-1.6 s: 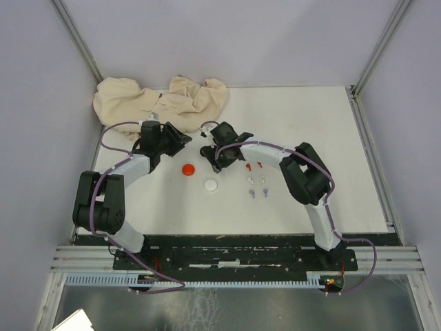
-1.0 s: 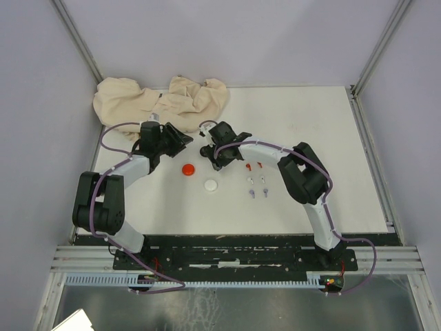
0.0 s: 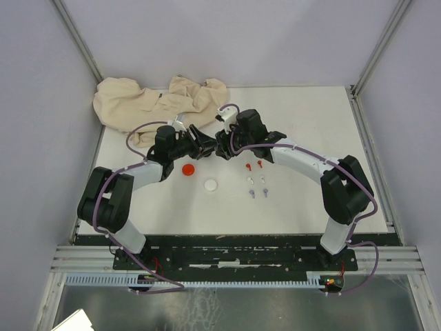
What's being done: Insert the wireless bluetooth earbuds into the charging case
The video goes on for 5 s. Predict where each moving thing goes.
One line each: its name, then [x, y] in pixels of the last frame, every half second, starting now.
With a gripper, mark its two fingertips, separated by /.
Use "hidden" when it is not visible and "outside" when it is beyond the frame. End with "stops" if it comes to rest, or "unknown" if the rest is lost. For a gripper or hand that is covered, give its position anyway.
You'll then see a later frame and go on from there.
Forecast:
purple charging case: hidden hidden hidden hidden [222, 148] [222, 148] [217, 145] [204, 142] [198, 139] stops
robot's left gripper: [215, 148]/[220, 142] [217, 147]/[221, 143] [218, 147]/[220, 144] [218, 146]/[220, 144] [218, 146]/[220, 144] [219, 146]/[221, 144] [220, 142]/[221, 140] [202, 140]/[202, 137] [193, 136]/[193, 134] stops
robot's right gripper: [217, 153]/[225, 145] [217, 153]/[225, 146] [218, 154]/[225, 147] [217, 155]/[229, 144] [229, 139]/[248, 129] [227, 149]/[245, 141] [225, 154]/[242, 146] [240, 168]/[257, 160] [246, 193]/[259, 187] [247, 195]/[257, 191] [247, 193]/[255, 189]

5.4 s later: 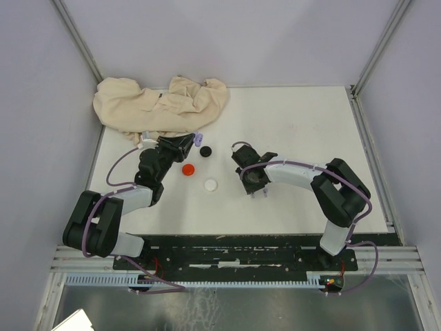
purple charging case: [198, 139] [199, 139] [215, 141] [225, 143] [225, 144] stops
purple earbud: [252, 193] [249, 184] hidden hidden hidden hidden hidden hidden hidden hidden hidden
robot's left gripper: [194, 137]/[193, 134] [195, 138]/[194, 135] [210, 138]/[210, 135] [223, 141]/[223, 138] stops
robot's right gripper: [249, 192]/[253, 190] [247, 179]/[248, 178] [235, 134]/[236, 134] [226, 131]/[227, 130] [225, 135]/[226, 133] [225, 136]/[226, 135] [226, 137]/[227, 136] [226, 138]/[227, 137] [226, 138]/[227, 137] [227, 138]/[228, 137] [229, 140]/[230, 139]

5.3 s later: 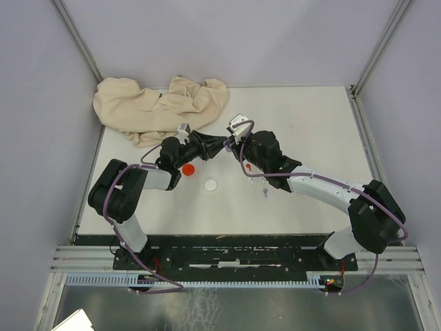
purple charging case: [229, 145] [230, 144] [229, 145] [228, 146] [228, 147] [229, 147] [229, 147] [229, 148] [235, 151] [238, 146] [238, 147]
robot's left gripper: [227, 141]/[226, 138] [228, 141]/[227, 138] [226, 142]/[225, 139] [226, 143]/[225, 140] [226, 144]/[225, 141] [226, 145]/[226, 141] [226, 145]/[226, 142] [226, 145]/[226, 142] [233, 148]/[232, 145] [235, 143]/[235, 140] [236, 143]/[236, 139]
robot's right gripper: [228, 142]/[231, 139] [241, 134]/[260, 126] [261, 180]/[278, 174] [260, 190]/[274, 185] [261, 192]/[271, 188] [262, 192]/[269, 190] [264, 191]/[267, 190] [260, 157]/[262, 157] [247, 133]/[248, 132] [242, 136]/[244, 135] [241, 140]/[242, 138]

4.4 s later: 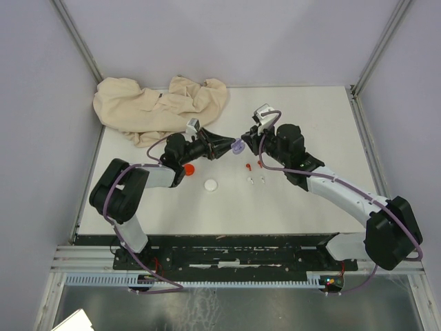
purple charging case: [238, 146] [238, 147] [239, 147] [239, 148] [237, 144] [230, 137] [225, 135] [224, 138] [224, 139] [224, 142] [226, 146]
robot's left gripper: [235, 144]/[235, 140] [236, 142]/[236, 139] [237, 143]/[237, 140] [238, 144]/[238, 140] [237, 141]/[237, 138] [224, 134]/[224, 131] [220, 134]/[219, 130] [219, 139]/[218, 135] [221, 139]/[220, 135] [221, 142]/[221, 138] [221, 144]/[220, 140]
robot's right gripper: [243, 135]/[244, 134] [241, 139]/[242, 138] [241, 142]/[243, 141] [242, 144]/[244, 143] [242, 140]/[257, 131] [245, 148]/[263, 139] [229, 151]/[247, 141] [220, 153]/[236, 141] [221, 146]/[238, 134] [225, 147]/[242, 134] [235, 146]/[253, 134]

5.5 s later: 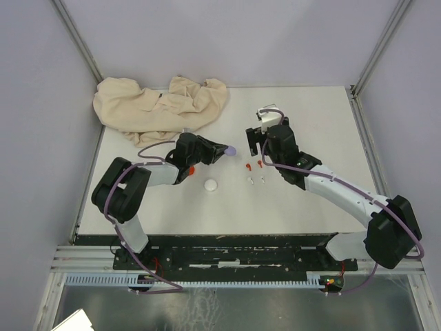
purple charging case: [230, 151] [222, 158] [220, 160] [219, 163] [220, 164] [220, 164] [220, 164] [220, 164] [220, 164] hidden [220, 164]
red charging case: [188, 169] [188, 169] [188, 169] [188, 169] [188, 169] [188, 169] [188, 169] [188, 169] [188, 169] hidden [204, 150]
robot's left gripper: [225, 150]/[226, 147] [217, 156]/[219, 153] [214, 158]/[217, 156] [214, 160]/[217, 157] [208, 163]/[215, 157] [163, 150]/[174, 133] [160, 167]/[168, 149] [157, 166]/[165, 148] [156, 167]/[164, 148] [157, 167]/[164, 149] [174, 162]/[179, 149]
robot's right gripper: [252, 139]/[274, 132] [256, 146]/[277, 139] [255, 147]/[277, 139] [254, 148]/[276, 140] [249, 150]/[270, 142] [202, 163]/[216, 152] [188, 175]/[201, 163] [185, 177]/[198, 164] [184, 176]/[194, 165] [185, 174]/[193, 166] [200, 160]/[208, 152]

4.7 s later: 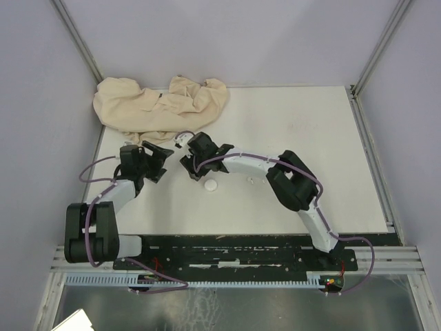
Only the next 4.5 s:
red charging case: hidden [206, 151] [211, 152] [213, 154] [213, 154] [214, 154] [214, 154] [215, 153] [217, 148] [218, 145]
robot's left gripper: [165, 169]/[172, 152] [178, 151]/[182, 141] [200, 144]/[203, 137] [207, 147]/[210, 142] [211, 151]/[214, 147] [212, 151]/[214, 149] [213, 151]/[214, 150] [214, 151]/[215, 150] [211, 144]/[213, 142] [213, 142]/[215, 140]
robot's right gripper: [192, 175]/[200, 167] [210, 147]/[217, 139] [211, 159]/[217, 150] [212, 161]/[218, 152] [213, 160]/[219, 151] [214, 160]/[219, 151] [214, 160]/[220, 152] [217, 155]/[231, 140] [225, 140]/[245, 130] [224, 145]/[244, 136]

